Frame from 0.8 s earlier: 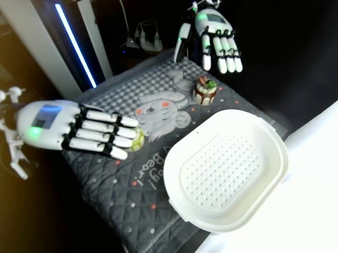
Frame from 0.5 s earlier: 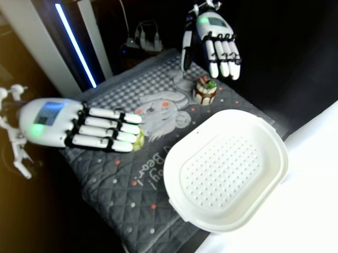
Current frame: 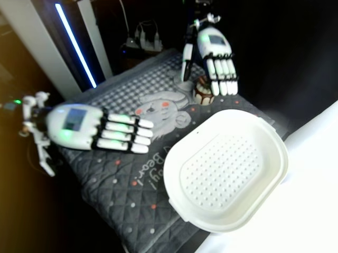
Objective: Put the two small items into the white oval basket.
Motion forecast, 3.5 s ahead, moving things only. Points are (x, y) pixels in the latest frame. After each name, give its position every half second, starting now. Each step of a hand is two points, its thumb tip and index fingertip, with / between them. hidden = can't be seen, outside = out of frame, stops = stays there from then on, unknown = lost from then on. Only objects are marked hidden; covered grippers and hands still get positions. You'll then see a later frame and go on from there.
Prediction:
chocolate drip toy cake: (205, 91) (204, 91) (215, 99) (225, 107) (231, 120) (232, 121) (262, 141) (248, 139)
green and white toy cake: hidden hidden hidden hidden hidden (225, 178) (248, 188) (248, 188)
left robot hand: (126, 134)/(152, 125) (130, 142)/(145, 135) (150, 152)/(166, 144) (170, 162)/(187, 154) (190, 175)/(212, 157) (205, 171)/(231, 139) (213, 168)/(229, 126) (180, 137)/(196, 87)
right robot hand: (183, 80)/(216, 94) (192, 92)/(208, 107) (202, 102)/(222, 114) (212, 113)/(237, 121) (215, 123)/(252, 132) (211, 118)/(266, 141) (210, 119)/(264, 149) (205, 84)/(267, 95)

